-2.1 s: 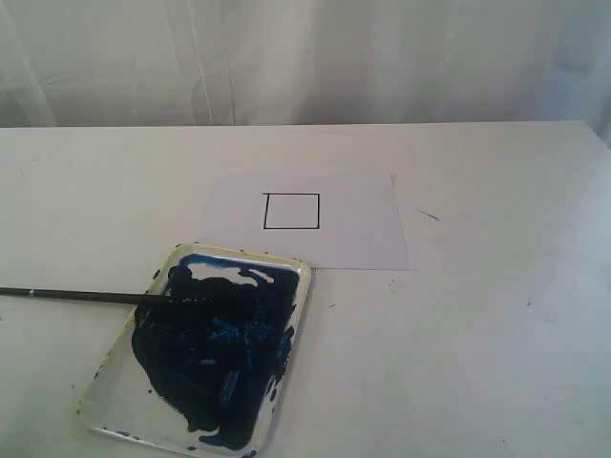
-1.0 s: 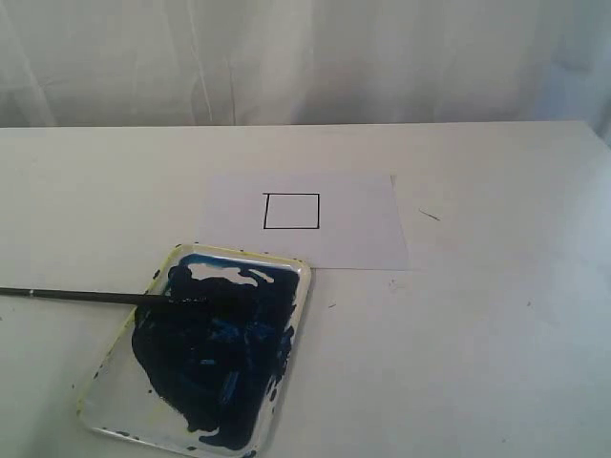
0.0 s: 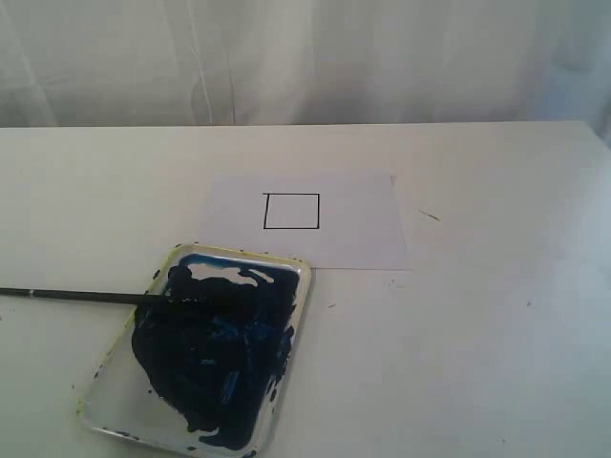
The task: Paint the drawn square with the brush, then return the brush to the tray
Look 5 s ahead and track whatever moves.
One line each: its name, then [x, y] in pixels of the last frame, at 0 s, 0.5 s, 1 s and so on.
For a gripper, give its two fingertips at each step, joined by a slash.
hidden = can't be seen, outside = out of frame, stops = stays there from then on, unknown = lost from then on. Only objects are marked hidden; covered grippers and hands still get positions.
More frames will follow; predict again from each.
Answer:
robot's left gripper: outside outside outside outside outside/[11, 235] [46, 241]/[48, 272] [63, 261]/[60, 293] [63, 261]/[60, 292] [63, 261]/[60, 292] [63, 265]/[60, 296] [78, 276]/[74, 319]
robot's right gripper: outside outside [561, 81]/[576, 79] [456, 118]/[479, 110] [383, 144]/[407, 130] [375, 152]/[397, 136] [369, 186]/[389, 167] [345, 228]/[363, 203] [345, 234]/[364, 209] stops

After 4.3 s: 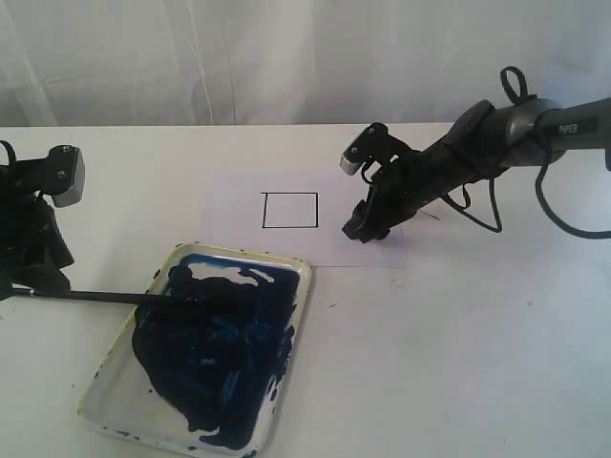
black paintbrush: [115, 298] [115, 298] [115, 298] [114, 297] [112, 296] [110, 294] [107, 287] [90, 197] [128, 182] [167, 168] [197, 161]
robot's left gripper: [63, 261]/[60, 292] [63, 269]/[59, 311] [97, 282]/[94, 322] [110, 278]/[107, 311] [113, 284]/[110, 317] [112, 292]/[111, 306] [109, 283]/[107, 298] [76, 197]/[78, 211] [103, 158]/[105, 171] [190, 159]/[190, 172] [211, 165]/[211, 179]

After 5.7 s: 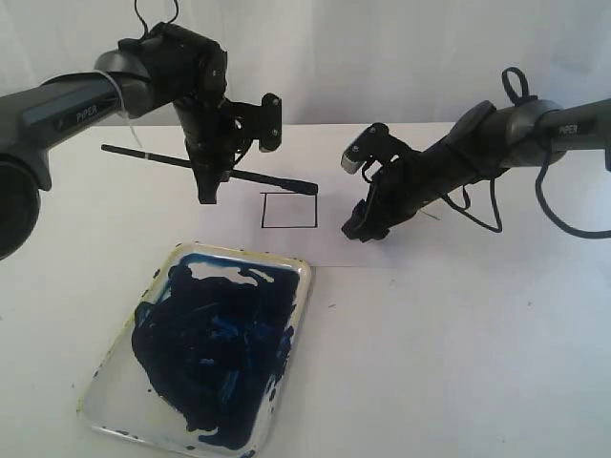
black paintbrush: [210, 169] [208, 173] [194, 169] [188, 163] [206, 166] [209, 170] [200, 171] [191, 170] [193, 169] [207, 174] [202, 172]
robot's left gripper: [221, 168]/[221, 181] [218, 172]/[217, 185] [203, 169]/[201, 182] [200, 162]/[199, 175] [216, 165]/[216, 178] [220, 169]/[218, 182] [211, 171]/[209, 184] [194, 170]/[191, 183] [203, 164]/[203, 177] [214, 170]/[212, 183] [208, 166]/[206, 179]

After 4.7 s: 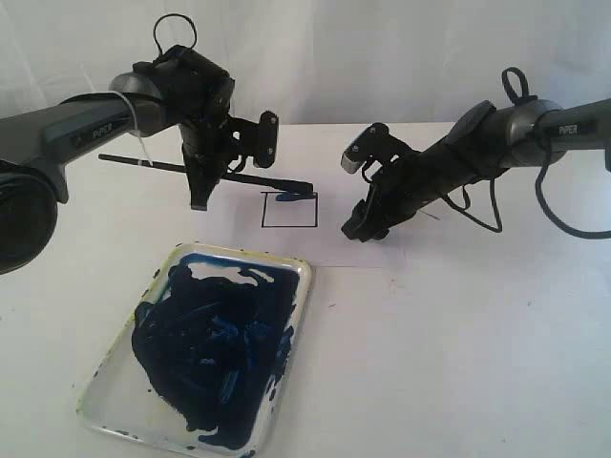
black paintbrush: [205, 173] [200, 172] [191, 173] [186, 171] [183, 171] [184, 175] [187, 176] [194, 176] [200, 176] [209, 178] [208, 176]
robot's left gripper: [212, 169]/[210, 183] [207, 169]/[205, 182] [199, 171]/[198, 184] [195, 165]/[193, 179] [181, 170]/[180, 183] [176, 173]/[174, 186] [180, 174]/[178, 187] [175, 168]/[174, 181] [207, 172]/[206, 185] [215, 177]/[213, 190] [216, 173]/[214, 186]

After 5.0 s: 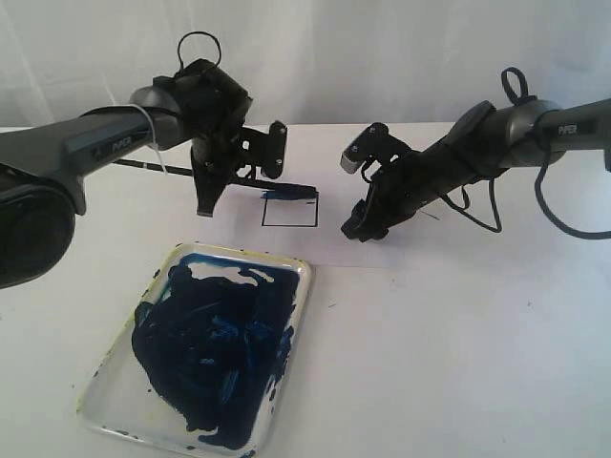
black paintbrush: [208, 176] [204, 178] [204, 184] [204, 189] [204, 194] [202, 195] [203, 196] [208, 196] [204, 193] [201, 192] [205, 198]
robot's left gripper: [216, 173]/[214, 186] [213, 179]/[209, 191] [211, 181]/[207, 193] [209, 185]/[205, 198] [207, 193]/[202, 205] [204, 195]/[200, 208] [203, 194]/[199, 207] [206, 193]/[202, 206] [193, 179]/[190, 193] [201, 191]/[198, 204] [206, 196]/[203, 209]

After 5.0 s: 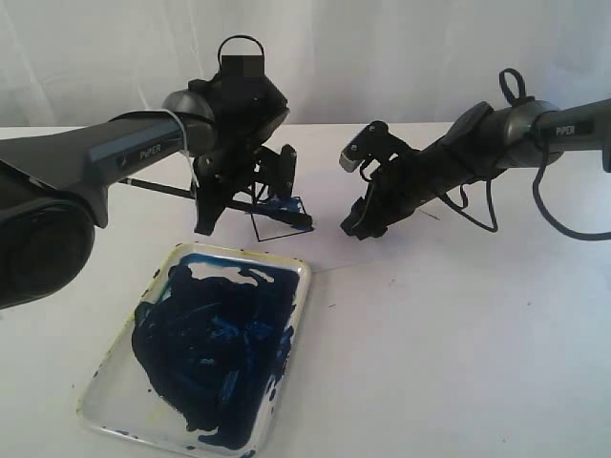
black paintbrush: [205, 198] [197, 187] [196, 190] [199, 193] [194, 189] [188, 182] [197, 181] [198, 174] [195, 173] stops
robot's left gripper: [206, 196]/[203, 209] [200, 185]/[198, 198] [195, 190]/[193, 203] [201, 190]/[198, 203] [198, 191]/[195, 204] [188, 177]/[185, 191] [197, 180]/[194, 194] [197, 166]/[194, 179] stops
robot's right gripper: [344, 231]/[364, 207] [344, 231]/[365, 207] [344, 231]/[365, 207] [344, 232]/[365, 209] [343, 231]/[364, 208] [343, 231]/[364, 208] [343, 231]/[364, 208] [343, 231]/[364, 208] [342, 234]/[362, 210] [341, 235]/[359, 210] [334, 236]/[351, 209]

